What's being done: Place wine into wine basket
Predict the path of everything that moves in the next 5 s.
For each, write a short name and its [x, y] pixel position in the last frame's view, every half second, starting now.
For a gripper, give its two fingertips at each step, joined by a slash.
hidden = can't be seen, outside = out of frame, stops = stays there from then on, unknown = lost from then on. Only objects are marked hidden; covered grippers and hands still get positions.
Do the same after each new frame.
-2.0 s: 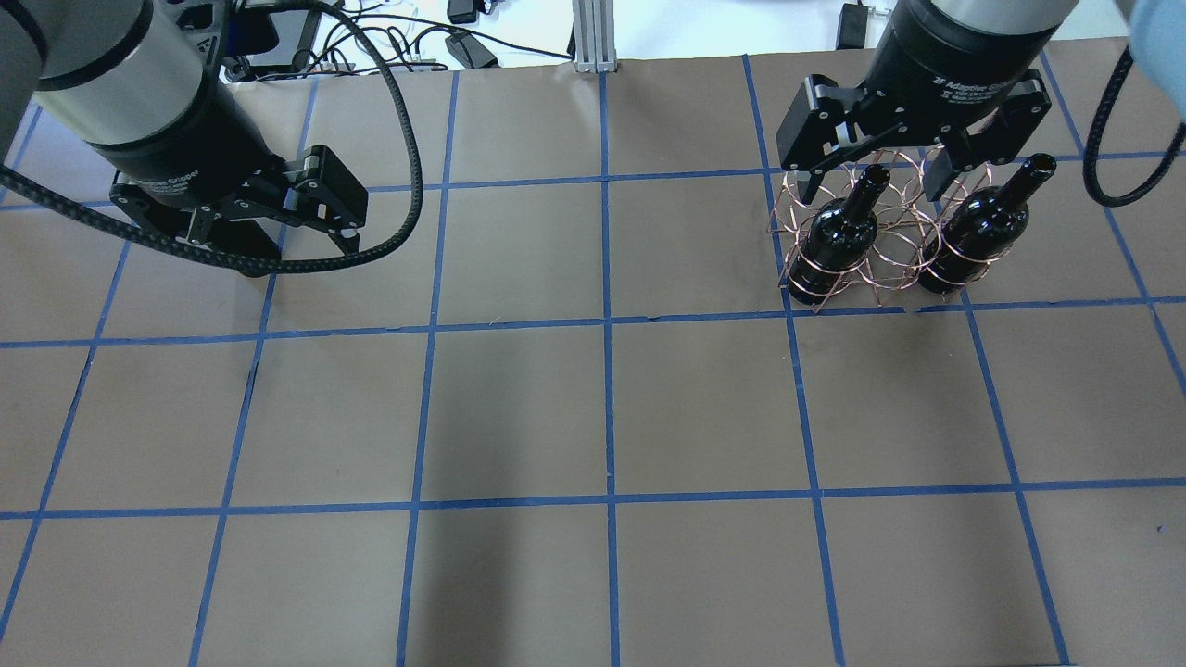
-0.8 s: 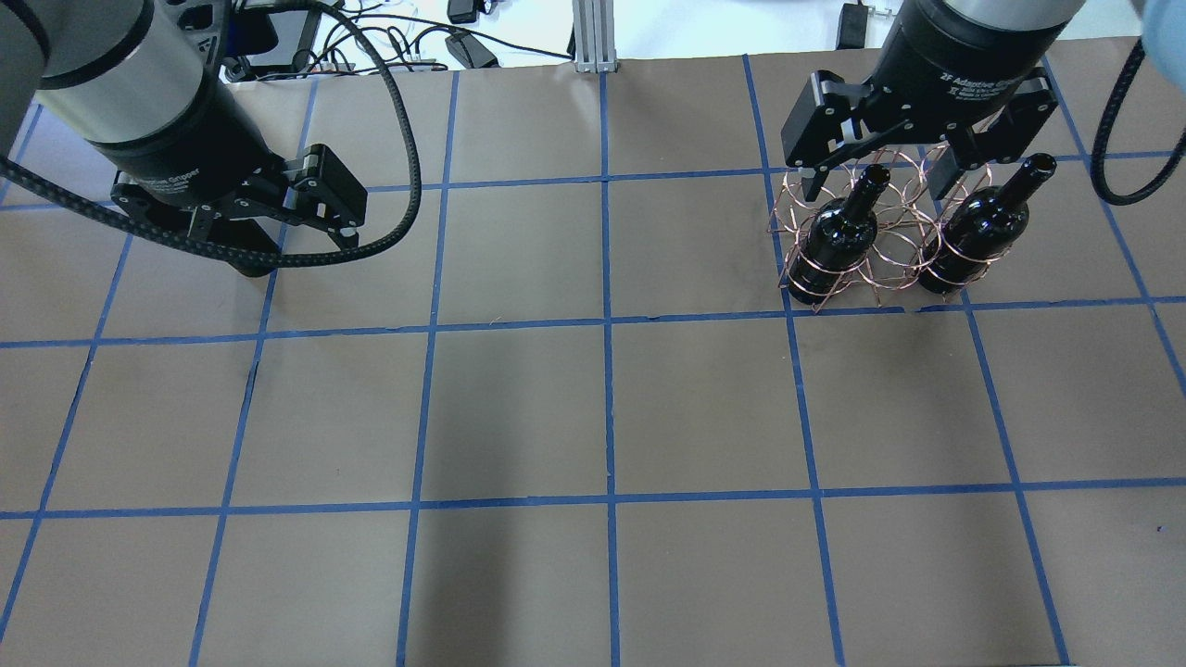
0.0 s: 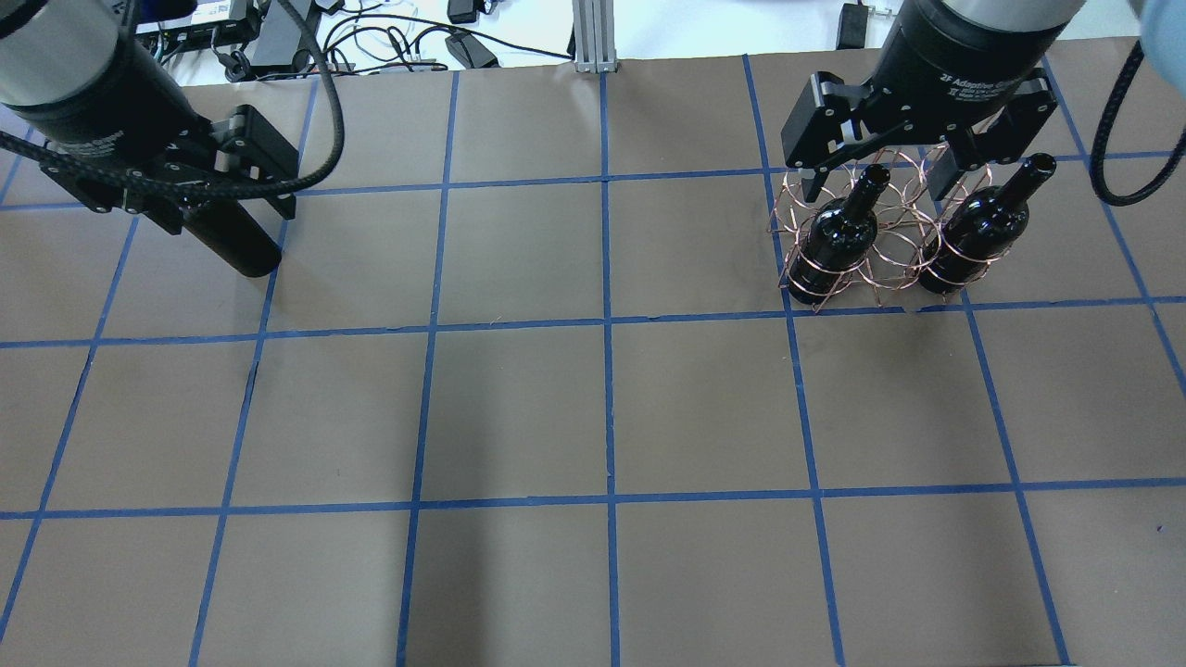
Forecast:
robot's left gripper: [189, 226]/[293, 212] [75, 192]/[172, 182] [62, 158]/[147, 156] [115, 163]/[187, 163] [132, 166]/[200, 169] [139, 169]/[198, 174] [139, 176]/[185, 179] [145, 168]/[189, 171] [146, 163]/[189, 166] [149, 165]/[185, 168] [157, 173]/[180, 175]

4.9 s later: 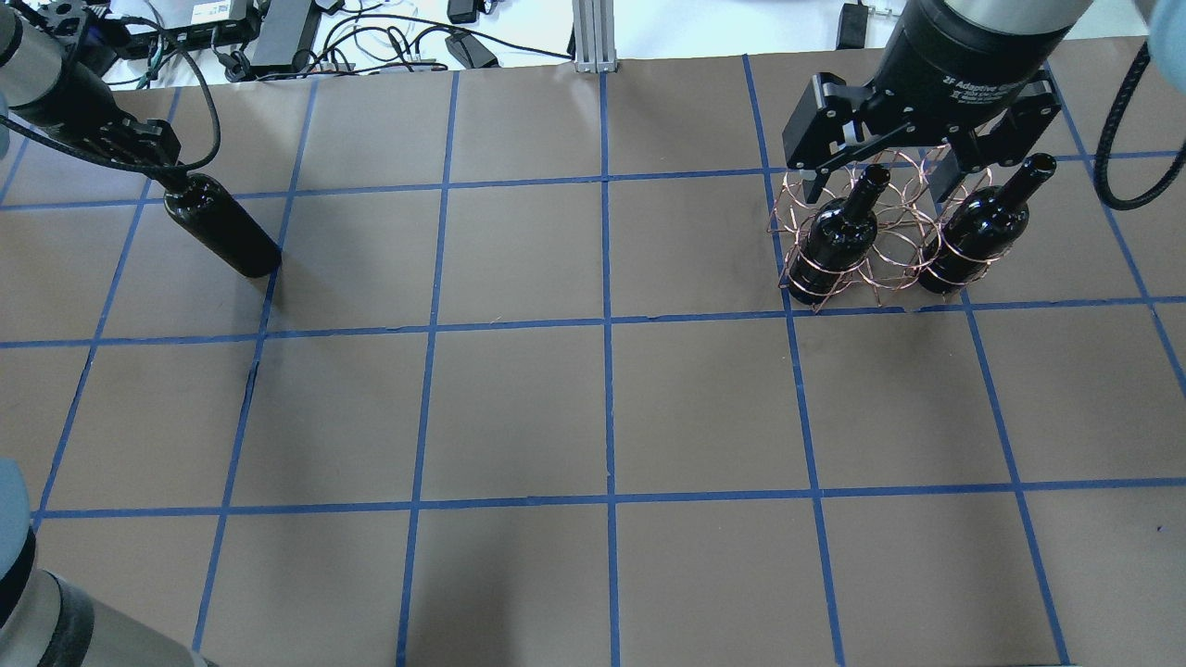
dark wine bottle: [217, 219] [228, 218] [281, 202] [431, 248] [507, 284] [541, 314] [554, 330] [558, 339] [561, 347] [559, 356] [562, 366]
robot's left gripper: [157, 171]/[180, 173] [165, 169]/[188, 170] [255, 145]/[281, 144] [388, 185]/[416, 181] [487, 251]/[515, 247] [518, 279]/[546, 276] [523, 288]/[551, 285] [530, 301]/[559, 299] [531, 305]/[559, 303] [530, 312]/[558, 310] [530, 317]/[558, 315]

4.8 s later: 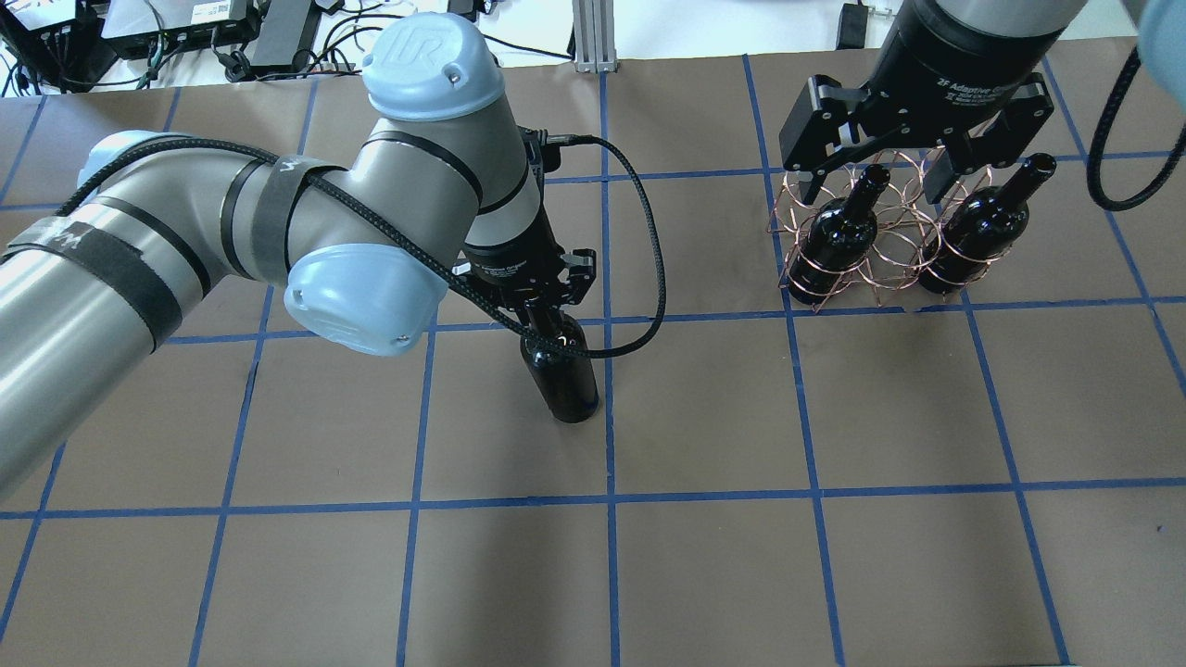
dark wine bottle: [558, 361] [567, 371] [571, 374] [571, 374] [570, 374] [568, 373] [567, 372] [567, 372] [567, 372] [568, 372] [592, 359]
robot's left gripper: [529, 316]/[557, 314] [522, 317]/[566, 313] [512, 306]/[574, 301] [458, 244]/[549, 231] [305, 167]/[401, 149] [188, 156]/[287, 142] [184, 183]/[283, 170] [189, 197]/[287, 185] stops
robot's right gripper: [810, 194]/[924, 193] [808, 193]/[925, 193] [809, 193]/[926, 193] [809, 196]/[927, 196] [770, 202]/[884, 209] [633, 250]/[743, 256] [529, 307]/[629, 305] [518, 330]/[609, 327] [517, 325]/[595, 323] [544, 341]/[591, 339] [552, 340]/[582, 339]

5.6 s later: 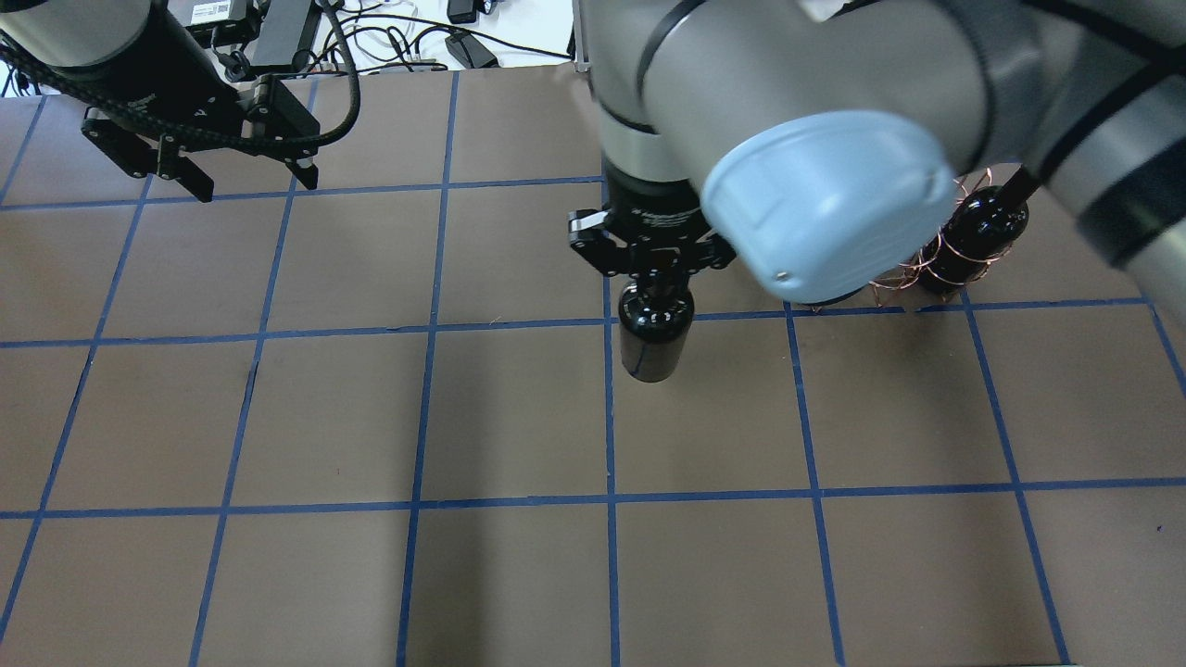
dark wine bottle: [654, 322] [830, 300] [964, 252] [970, 194] [951, 181] [944, 186] [939, 195] [919, 215] [913, 221] stops
robot's left gripper: [213, 194]/[309, 182] [255, 197]/[354, 189] [246, 203]/[347, 198] [245, 206]/[347, 202] [244, 207]/[346, 203] [243, 208]/[344, 203] [244, 210]/[345, 207] stops
robot's right gripper: [641, 289]/[677, 287] [890, 247]/[929, 237] [1043, 185]/[1080, 175] [1023, 135]/[1058, 128] [1003, 126]/[1037, 120] [993, 133]/[1025, 127] [987, 150]/[1019, 144] [951, 157]/[981, 152] [939, 167]/[968, 162] [934, 177]/[963, 171] [931, 148]/[1006, 134]

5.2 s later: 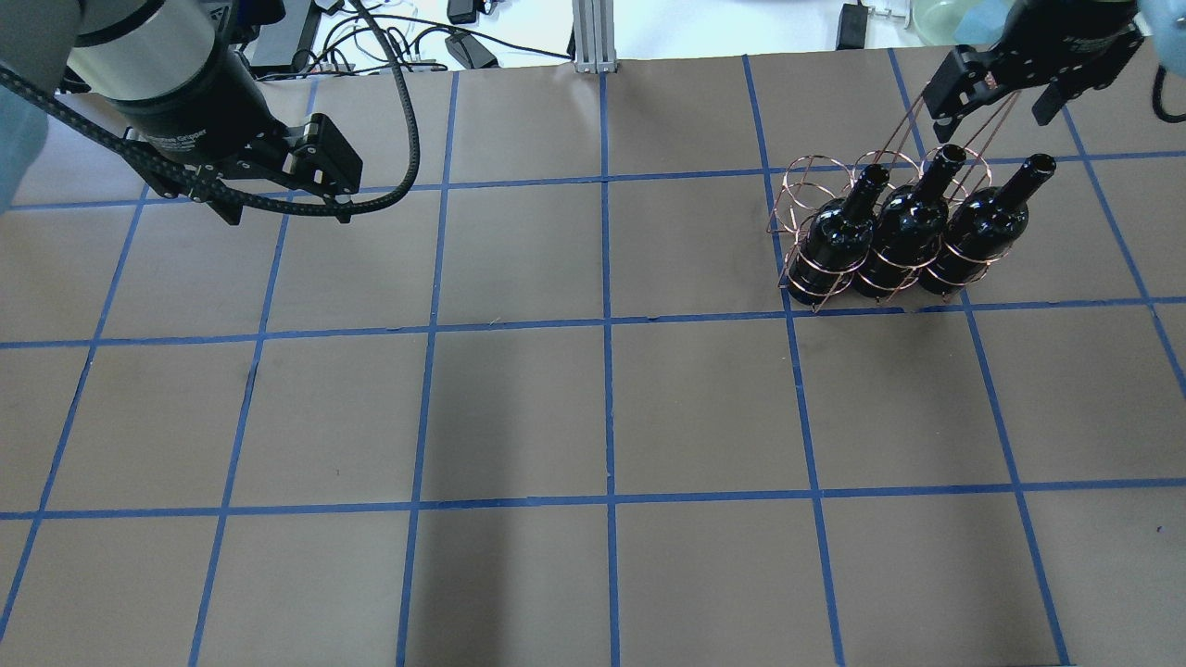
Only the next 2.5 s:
robot's right gripper: [952, 128]/[1048, 111] [951, 146]/[1072, 134] [890, 172]/[1014, 161] stops

